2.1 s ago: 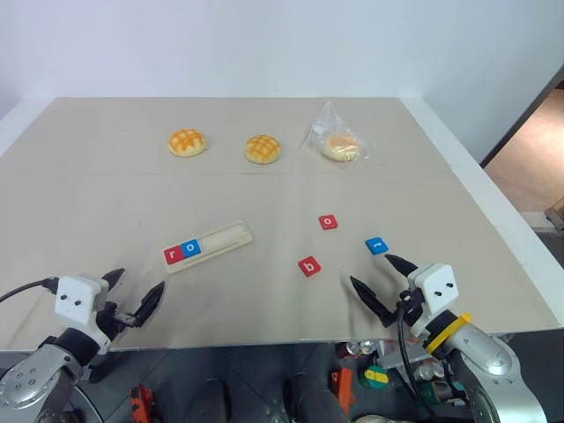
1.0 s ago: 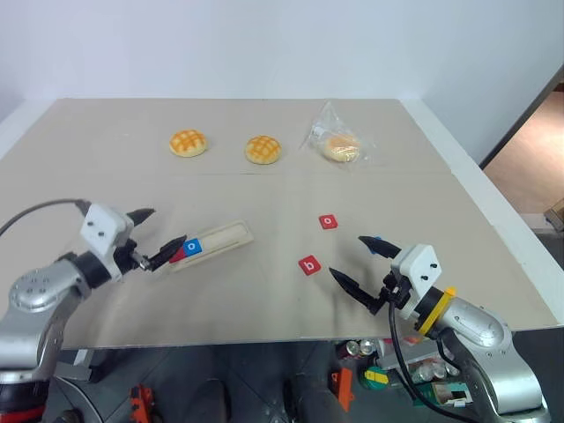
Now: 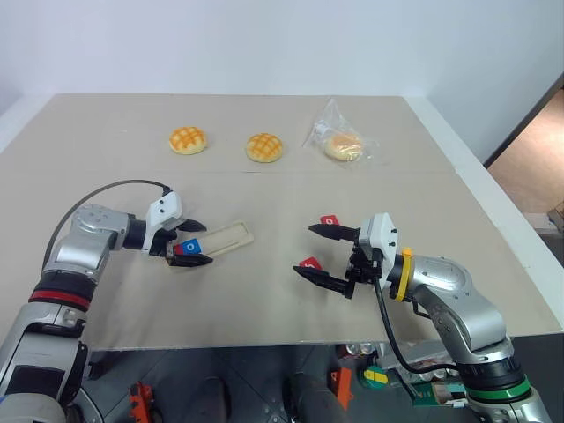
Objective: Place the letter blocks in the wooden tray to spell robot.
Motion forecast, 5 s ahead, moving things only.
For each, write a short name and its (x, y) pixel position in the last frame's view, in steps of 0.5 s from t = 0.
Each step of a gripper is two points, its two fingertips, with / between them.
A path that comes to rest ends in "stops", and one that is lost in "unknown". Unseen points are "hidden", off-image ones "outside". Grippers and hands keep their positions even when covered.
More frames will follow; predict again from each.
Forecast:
wooden tray: (208, 247) (209, 245) (214, 246) (224, 253) (258, 267) (263, 262) stops
red letter r block: (174, 255) (175, 252) (179, 251) (189, 254) (223, 261) stops
blue letter o block: (191, 248) (192, 246) (196, 246) (206, 251) (240, 262) stops
red letter b block: (309, 266) (309, 266) (309, 266) (309, 266) (313, 267) (316, 267) (316, 267) (316, 267) (316, 267) (316, 267) (314, 278)
left gripper: (207, 229)/(213, 260) (205, 229)/(214, 257) (209, 231)/(218, 259) (221, 236)/(226, 268) (257, 250)/(255, 283) (262, 246)/(260, 278) (262, 245)/(262, 277) (263, 243)/(262, 281) (254, 249)/(265, 288) stops
right gripper: (293, 267)/(308, 227) (294, 269)/(309, 229) (295, 269)/(310, 230) (296, 267)/(310, 227) (298, 265)/(312, 226) (299, 268)/(313, 229) (302, 270)/(314, 231) (311, 276)/(317, 236) (309, 286)/(313, 248) (306, 293)/(315, 256) (306, 286)/(311, 269)

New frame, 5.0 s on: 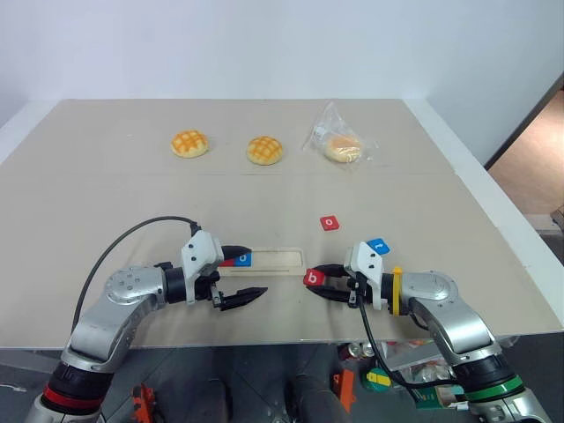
red letter b block: (314, 278) (317, 276) (282, 244) (273, 258) (259, 260) stops
left gripper: (252, 250)/(268, 288) (248, 254)/(264, 293) (212, 240)/(234, 273) (210, 246)/(235, 277) (216, 249)/(240, 281) (219, 251)/(244, 284) (220, 252)/(243, 286) (225, 251)/(247, 286) (223, 254)/(245, 288) (222, 253)/(244, 287) (226, 250)/(248, 286)
right gripper: (306, 286)/(311, 269) (309, 284)/(315, 268) (276, 253)/(280, 234) (267, 267)/(270, 248) (253, 269)/(255, 251) (253, 267)/(254, 248) (250, 261)/(254, 236) (252, 235)/(261, 207) (267, 235)/(268, 232) (261, 249)/(263, 245) (277, 204)/(290, 193)

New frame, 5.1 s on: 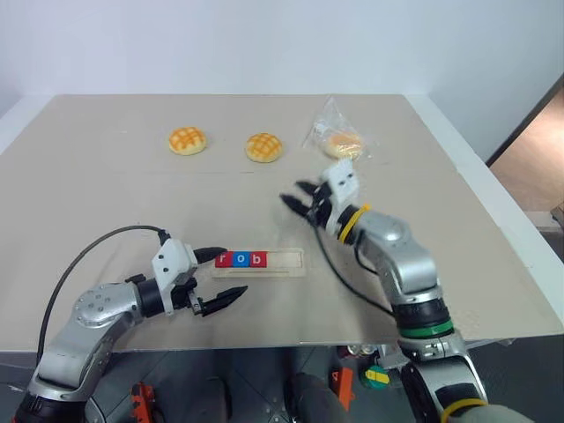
red letter o block: hidden (329, 222) (330, 226) (329, 256) (327, 271) (326, 271) (327, 271) (329, 275) (329, 281) stops
left gripper: (227, 249)/(248, 286) (235, 236)/(257, 271) (241, 239)/(263, 275) (239, 247)/(261, 283) (239, 250)/(260, 288) (247, 252)/(266, 291) (252, 254)/(270, 295) (249, 255)/(268, 295) (253, 258)/(268, 301) (260, 269)/(269, 316) (258, 266)/(268, 311)
right gripper: (280, 195)/(295, 182) (310, 210)/(339, 203) (321, 229)/(340, 223) (318, 258)/(338, 251) (314, 260)/(345, 251) (317, 267)/(338, 241) (322, 288)/(321, 248) (320, 305)/(317, 264) (318, 310)/(321, 269) (313, 304)/(322, 270) (315, 286)/(324, 270)

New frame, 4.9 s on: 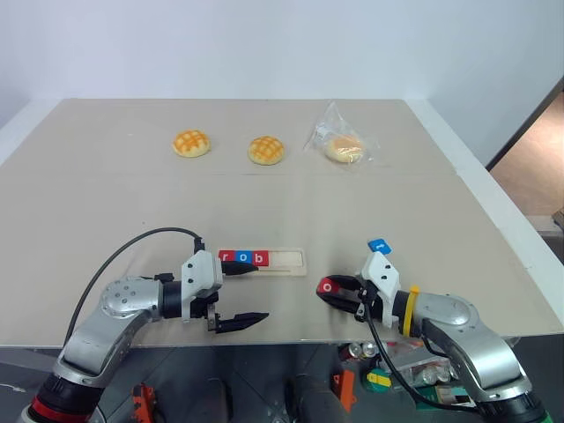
red letter o block: (328, 286) (318, 252) (287, 251) (280, 258) (277, 257) stops
left gripper: (259, 268)/(269, 314) (251, 257)/(266, 300) (245, 253)/(264, 292) (242, 255)/(263, 293) (241, 257)/(262, 295) (240, 258)/(261, 295) (241, 257)/(262, 295) (242, 256)/(263, 293) (242, 256)/(263, 293) (247, 257)/(266, 296) (253, 258)/(269, 299)
right gripper: (316, 293)/(326, 277) (308, 260)/(316, 242) (278, 260)/(282, 241) (273, 268)/(274, 249) (269, 266)/(270, 248) (267, 266)/(268, 247) (266, 266)/(267, 247) (266, 268)/(267, 246) (266, 272)/(267, 237) (304, 260)/(315, 238) (341, 248)/(363, 239)

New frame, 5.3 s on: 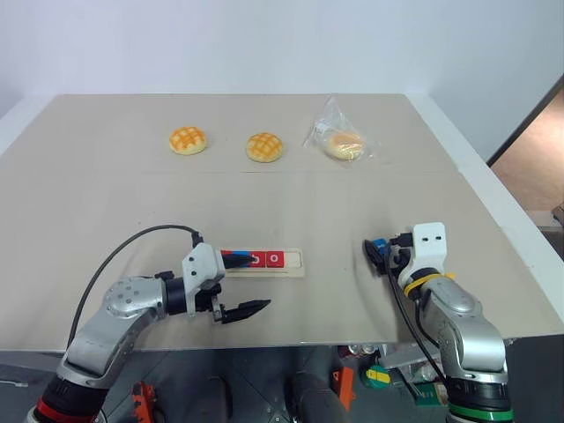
blue letter t block: (377, 246) (374, 245) (358, 252) (334, 263) (321, 267) (308, 257) (297, 255) (294, 255) stops
right gripper: (364, 241)/(392, 240) (363, 246)/(384, 243) (350, 256)/(364, 249) (330, 271)/(334, 256) (319, 277)/(318, 258) (306, 266)/(306, 247) (295, 264)/(294, 246) (291, 265)/(291, 247) stops

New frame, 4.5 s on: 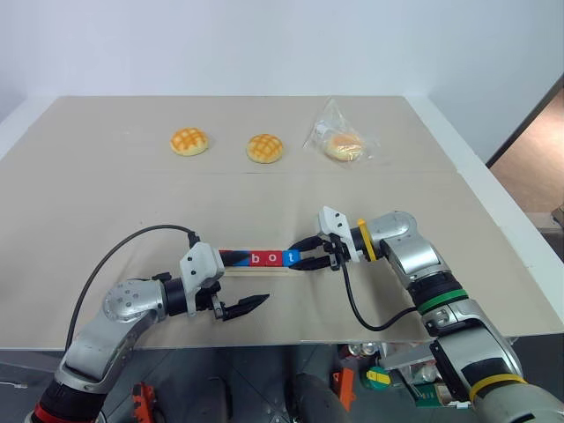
blue letter t block: (291, 257) (291, 257) (290, 257) (311, 258) (328, 261) (331, 262) stops
left gripper: (252, 255)/(270, 295) (252, 255)/(270, 295) (252, 255)/(270, 295) (252, 255)/(270, 296) (253, 254)/(271, 295) (254, 252)/(272, 294) (256, 253)/(273, 295) (256, 253)/(273, 295) (260, 254)/(277, 296) (269, 260)/(283, 305) (267, 265)/(280, 310)
right gripper: (288, 267)/(288, 249) (287, 267)/(288, 249) (286, 266)/(287, 249) (308, 267)/(309, 249) (324, 270)/(325, 252) (329, 271)/(330, 254) (332, 278)/(330, 247) (323, 246)/(340, 218) (322, 237)/(357, 219) (327, 265)/(343, 233) (324, 278)/(328, 243)

